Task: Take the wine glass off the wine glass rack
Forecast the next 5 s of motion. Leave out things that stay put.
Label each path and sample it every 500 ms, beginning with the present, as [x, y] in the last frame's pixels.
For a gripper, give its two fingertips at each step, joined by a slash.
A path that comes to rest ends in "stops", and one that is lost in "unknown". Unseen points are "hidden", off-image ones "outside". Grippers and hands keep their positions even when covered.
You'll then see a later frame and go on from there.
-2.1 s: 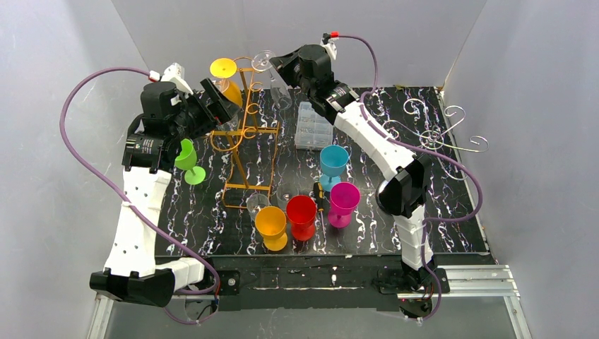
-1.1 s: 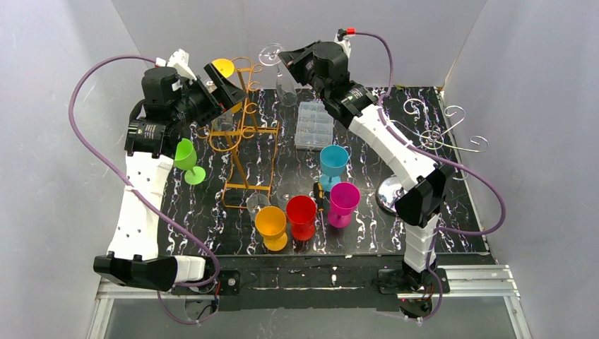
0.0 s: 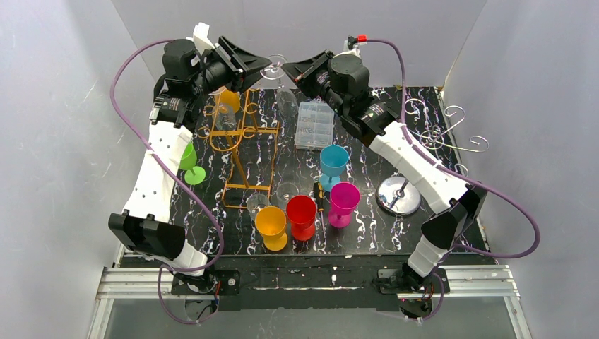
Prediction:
clear champagne flute: [282, 90] [280, 86] [280, 85] [284, 92] [286, 93] [288, 95] [290, 98] [293, 100] [298, 97] [305, 96] [301, 87]
robot's left gripper: [265, 70]/[269, 62] [268, 65]/[270, 60] [272, 64]/[272, 64] [277, 72]/[277, 72] [277, 71]/[277, 71] [279, 74]/[279, 74] [280, 78]/[280, 78] [282, 80]/[282, 80] [281, 89]/[287, 75] [251, 84]/[263, 85] [240, 87]/[257, 97]
robot's right gripper: [285, 65]/[286, 66] [285, 62]/[286, 63] [285, 62]/[286, 63] [294, 66]/[308, 76] [289, 95]/[311, 84] [280, 99]/[298, 85] [278, 92]/[291, 82] [283, 87]/[285, 86] [301, 81]/[304, 80] [323, 67]/[325, 68] [319, 56]/[319, 59]

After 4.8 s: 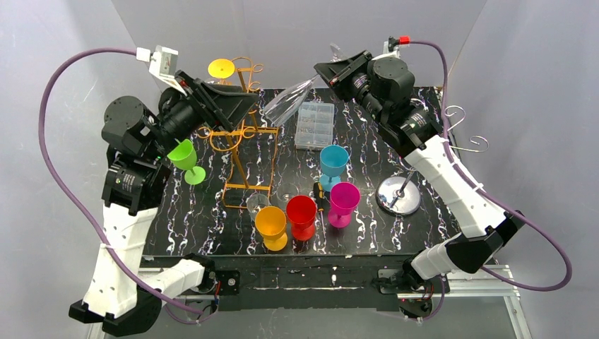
clear champagne flute: [299, 93] [303, 77] [308, 75] [311, 76] [312, 75] [313, 75] [314, 76] [314, 77] [317, 78] [316, 79] [303, 65]
robot's left gripper: [242, 85]/[257, 92] [237, 82]/[254, 94] [252, 79]/[264, 92] [267, 80]/[278, 94] [275, 78]/[281, 86] [279, 75]/[285, 81] [282, 75]/[284, 77] [284, 77]/[285, 78] [288, 80]/[288, 80] [283, 81]/[283, 81] [266, 66]/[266, 66]
robot's right gripper: [319, 65]/[320, 67] [327, 51]/[326, 54] [332, 51]/[331, 54] [334, 52]/[333, 54] [336, 50]/[335, 52] [336, 52]/[336, 54] [336, 52]/[336, 54] [337, 52]/[336, 54] [338, 56]/[336, 61] [337, 56]/[333, 74] [333, 64]/[334, 84]

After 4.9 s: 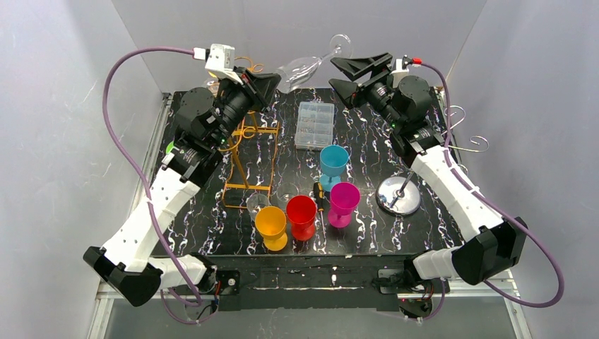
clear champagne flute: [311, 66] [271, 58] [173, 68] [141, 105] [163, 149] [184, 182] [195, 195] stops
robot's left gripper: [277, 74]/[277, 74] [246, 66]/[246, 66] [146, 87]/[146, 87] [122, 123]/[122, 123] [145, 164]/[145, 164] [181, 180]/[181, 180] [179, 190]/[179, 190] [179, 183]/[179, 183] [179, 185]/[179, 185] [178, 186]/[179, 186] [169, 187]/[185, 182]
robot's right gripper: [335, 58]/[332, 79] [332, 74]/[338, 93] [328, 96]/[341, 109] [325, 108]/[340, 118] [324, 113]/[340, 122] [324, 118]/[340, 125] [323, 121]/[339, 129] [320, 129]/[337, 136] stops

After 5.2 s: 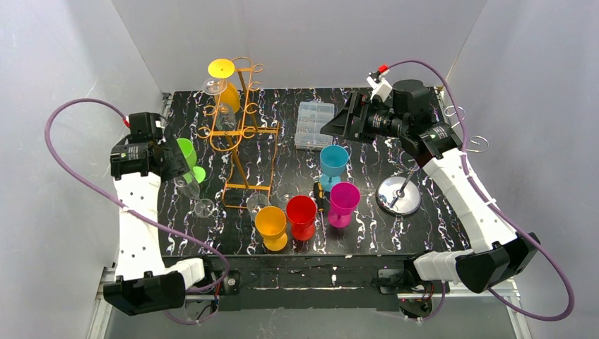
silver wire glass rack: [424, 159] [424, 159] [424, 159] [424, 159] [424, 159] [424, 159] [424, 159] [422, 159] [417, 158] [411, 152] [403, 137]
robot's left gripper: [159, 181]/[179, 174] [147, 146]/[171, 135] [176, 106]/[196, 97] [190, 90]/[211, 82] [233, 93]/[253, 91] [239, 99]/[258, 99] [239, 100]/[258, 101] stops
robot's right gripper: [322, 129]/[339, 134] [321, 127]/[339, 133] [325, 118]/[345, 122] [360, 99]/[388, 101] [414, 119]/[448, 126] [423, 135]/[450, 140] [426, 128]/[443, 130] [434, 128]/[438, 129] [432, 124]/[434, 124] [413, 96]/[415, 96] [409, 87]/[410, 87]

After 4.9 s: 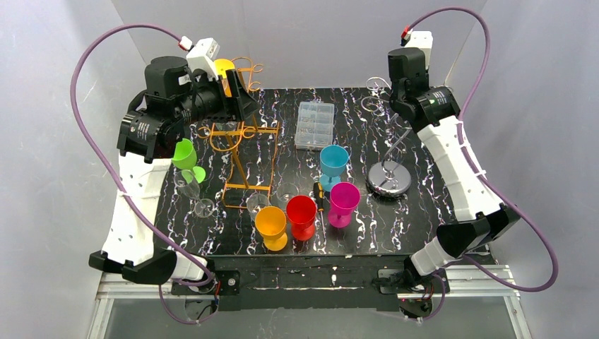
silver wire glass rack: [404, 140] [393, 119] [395, 112] stops
robot's left gripper: [240, 103]/[258, 104] [240, 103]/[258, 105] [239, 103]/[258, 105] [239, 103]/[258, 105] [238, 103]/[258, 105] [215, 89]/[237, 86] [187, 87]/[203, 77] [199, 90]/[207, 81] [203, 89]/[207, 84] [205, 86]/[206, 84] [206, 81]/[206, 81]
robot's right gripper: [409, 88]/[411, 88] [408, 77]/[409, 77] [409, 66]/[410, 66] [406, 64]/[407, 64] [412, 62]/[426, 67] [387, 64]/[419, 72] [361, 72]/[390, 78] stops

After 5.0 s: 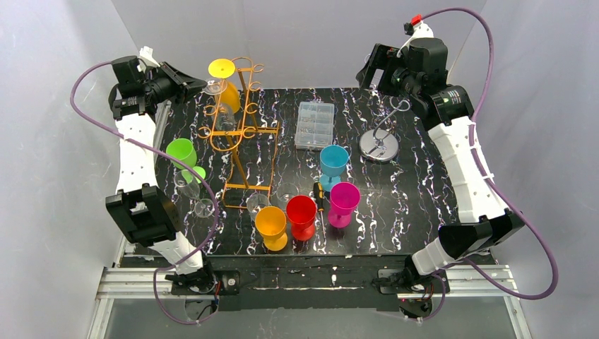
clear wine glass: [220, 107] [214, 106] [212, 104] [209, 100] [204, 95] [196, 86] [189, 74] stops
robot's left gripper: [205, 84]/[206, 83] [204, 80]/[204, 80] [203, 78]/[203, 78] [198, 74]/[198, 74] [193, 73]/[193, 73] [180, 54]/[180, 54] [176, 49]/[176, 49] [177, 51]/[177, 51] [178, 51]/[178, 51] [180, 55]/[181, 55] [187, 57]/[187, 57]
robot's right gripper: [359, 74]/[387, 80] [359, 74]/[387, 80] [357, 75]/[385, 81] [357, 75]/[385, 81] [353, 75]/[380, 80] [312, 66]/[337, 67] [237, 70]/[254, 74] [211, 67]/[218, 78] [207, 55]/[210, 65] [204, 61]/[206, 69] [203, 64]/[203, 66]

